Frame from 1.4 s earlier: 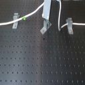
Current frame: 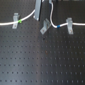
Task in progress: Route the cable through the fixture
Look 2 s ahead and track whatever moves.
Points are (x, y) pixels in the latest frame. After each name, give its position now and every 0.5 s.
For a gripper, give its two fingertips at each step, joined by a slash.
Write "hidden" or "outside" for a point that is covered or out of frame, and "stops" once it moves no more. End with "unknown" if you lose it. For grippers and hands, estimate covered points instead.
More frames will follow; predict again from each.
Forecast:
white cable: (43, 17) (43, 18) (43, 19) stops
robot gripper: (50, 3)/(52, 2) (51, 6)/(52, 5) (50, 8)/(51, 7) (47, 10)/(49, 9) (44, 10)/(46, 10)

